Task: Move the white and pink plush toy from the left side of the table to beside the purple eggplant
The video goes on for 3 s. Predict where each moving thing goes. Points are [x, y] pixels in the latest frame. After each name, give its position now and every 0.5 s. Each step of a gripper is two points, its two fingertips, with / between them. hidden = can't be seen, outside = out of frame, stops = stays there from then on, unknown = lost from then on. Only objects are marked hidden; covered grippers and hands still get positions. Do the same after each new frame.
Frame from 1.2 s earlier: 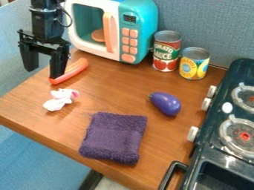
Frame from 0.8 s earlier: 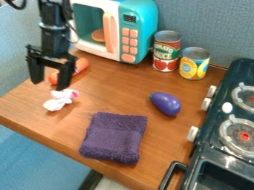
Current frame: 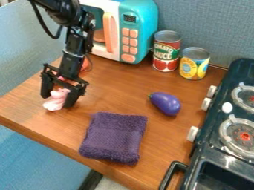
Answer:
white and pink plush toy: [60, 99] [60, 100] [89, 83] [120, 76] [128, 81] [130, 85] [133, 89]
black robot gripper: [45, 98]/[67, 108] [50, 103]/[65, 108] [81, 86]/[93, 90] [112, 80]/[123, 83] [111, 76]/[125, 80] [104, 71]/[121, 75] [96, 66]/[117, 70]

